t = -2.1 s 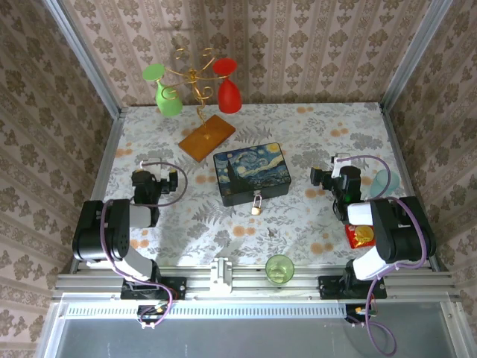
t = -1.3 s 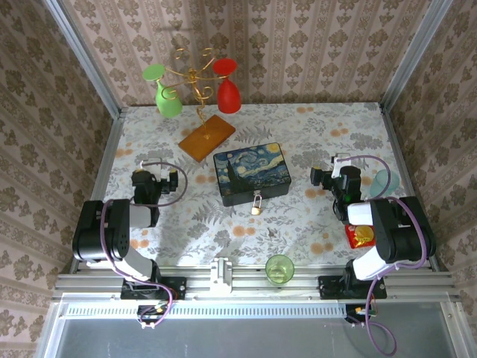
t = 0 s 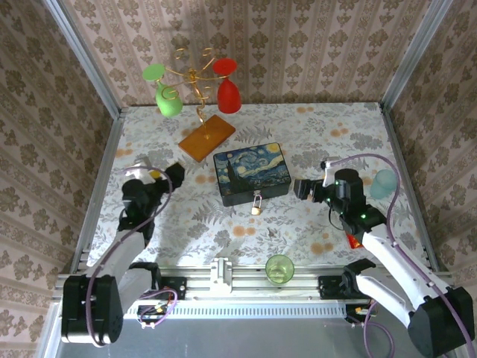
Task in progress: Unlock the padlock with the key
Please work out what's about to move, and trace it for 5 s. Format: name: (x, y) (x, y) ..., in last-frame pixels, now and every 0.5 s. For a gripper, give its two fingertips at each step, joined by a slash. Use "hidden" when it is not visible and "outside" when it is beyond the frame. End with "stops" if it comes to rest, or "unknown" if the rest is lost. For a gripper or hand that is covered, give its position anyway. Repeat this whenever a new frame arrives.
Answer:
small silver key: (271, 233) hidden hidden hidden hidden hidden hidden hidden (242, 198) (243, 207) (245, 209)
robot's left gripper: (160, 169)/(179, 162) (212, 192)/(234, 193) (211, 202)/(232, 204) (205, 206)/(227, 207) (205, 207)/(226, 208) (204, 206)/(225, 207) (212, 208)/(231, 206) (228, 210)/(232, 194) (241, 213)/(239, 193) (245, 204)/(240, 188) (246, 201)/(245, 194)
robot's right gripper: (298, 179)/(323, 176) (277, 223)/(293, 218) (268, 229)/(279, 225) (267, 233)/(276, 230) (270, 233)/(276, 231) (271, 232)/(272, 232) (273, 221)/(273, 221) (266, 205)/(267, 205) (244, 192)/(244, 192) (243, 203)/(243, 203) (249, 204)/(250, 204)

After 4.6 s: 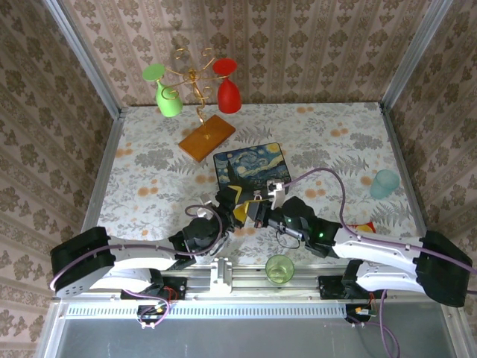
small silver key: (243, 209) (245, 208) (246, 208) (254, 196) (261, 194) (261, 197) (261, 198) (260, 200) (261, 203) (267, 203) (281, 207)
robot's left gripper: (245, 204)/(240, 188) (247, 200)/(246, 195) (246, 198)/(246, 198) (246, 175)/(246, 175) (262, 188)/(262, 188) (262, 186)/(262, 186) (264, 187)/(264, 187) (265, 186)/(265, 186) (255, 183)/(265, 194) (233, 185)/(252, 190) (238, 203)/(259, 208)
robot's right gripper: (245, 203)/(246, 203) (250, 204)/(250, 204) (251, 204)/(251, 204) (269, 193)/(280, 188) (260, 204)/(263, 197) (256, 206)/(256, 199) (255, 205)/(255, 201) (256, 201)/(256, 200) (261, 203)/(261, 203) (266, 210)/(266, 210) (284, 211)/(285, 211)

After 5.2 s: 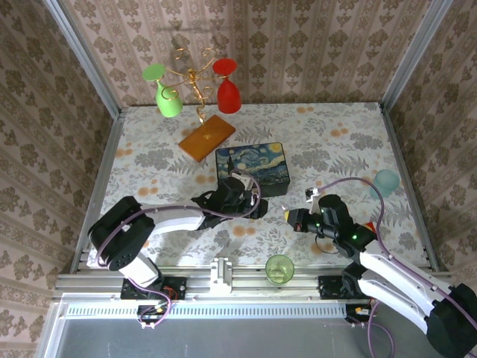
small silver key: (285, 210) (286, 213) (286, 215) (285, 216) (284, 217) (268, 217) (265, 213) (263, 209) stops
robot's left gripper: (244, 200)/(264, 204) (252, 202)/(265, 205) (255, 204)/(262, 206) (258, 205)/(262, 206) (259, 204)/(261, 204) (255, 202)/(256, 202) stops
robot's right gripper: (286, 214)/(287, 214) (288, 217)/(288, 217) (288, 218)/(288, 218) (287, 219)/(287, 219) (285, 219)/(286, 219) (271, 219)/(271, 219) (267, 215)/(267, 215) (265, 211)/(265, 211) (265, 213)/(266, 213) (265, 211)/(265, 211) (267, 209)/(267, 210)

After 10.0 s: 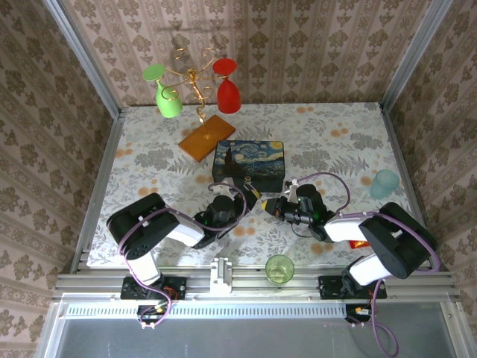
Starry Night tin box: (249, 166) (247, 166) (249, 167) (249, 167) (245, 166) (248, 169) (249, 169) (249, 170) (251, 171) (257, 174) (260, 176)
brass padlock: (254, 191) (251, 190) (253, 191) (255, 191) (253, 187) (256, 193) (256, 195) (256, 196) (258, 197) (260, 199) (261, 201)
small silver key: (262, 201) (259, 200) (262, 201) (263, 201) (262, 197) (265, 201) (265, 203) (265, 204) (267, 206) (268, 209) (269, 211)
robot's left gripper: (256, 194)/(257, 194) (254, 192)/(254, 192) (257, 193)/(257, 193) (258, 193)/(258, 193) (257, 191)/(257, 190) (260, 196)/(260, 195) (260, 195)/(260, 195) (259, 198)/(259, 197) (260, 199)/(260, 199) (263, 201)/(263, 201) (265, 205)/(265, 204)
robot's right gripper: (262, 205)/(263, 205) (259, 204)/(259, 205) (263, 205)/(263, 205) (263, 206)/(263, 206) (264, 200)/(264, 200) (266, 204)/(266, 205) (264, 205)/(265, 205) (271, 198)/(273, 200) (276, 204)/(282, 204) (275, 211)/(278, 210) (269, 217)/(271, 216)

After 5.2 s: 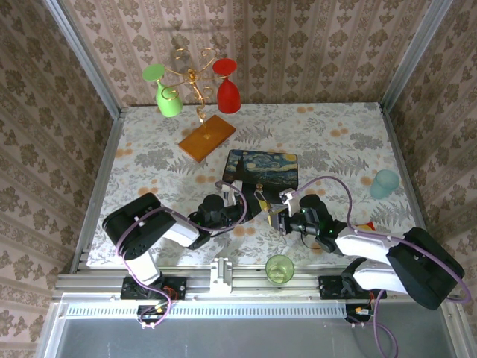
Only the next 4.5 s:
Starry Night tin box: (260, 177) (260, 176) (260, 175) (259, 175) (258, 175) (258, 176) (256, 178) (255, 177) (254, 172) (252, 167)
brass padlock: (262, 201) (262, 200) (260, 202) (257, 205) (254, 205) (257, 207) (255, 211) (258, 209) (257, 206) (256, 200)
small silver key: (269, 212) (269, 210) (268, 213) hidden hidden (263, 217) (260, 221) (262, 219) (260, 215) (257, 210)
robot's left gripper: (265, 205)/(265, 204) (264, 203)/(265, 203) (263, 205)/(263, 205) (260, 208)/(260, 208) (259, 208)/(260, 208) (259, 209)/(260, 209) (254, 214)/(256, 212) (242, 215)/(245, 213) (242, 193)/(250, 192) (243, 204)/(251, 205)
robot's right gripper: (268, 216)/(270, 215) (269, 214)/(271, 213) (277, 214)/(285, 211) (264, 220)/(272, 214) (263, 215)/(265, 214) (262, 217)/(263, 217) (259, 223)/(259, 222) (260, 221)/(261, 221) (259, 219)/(260, 218) (254, 211)/(256, 210)

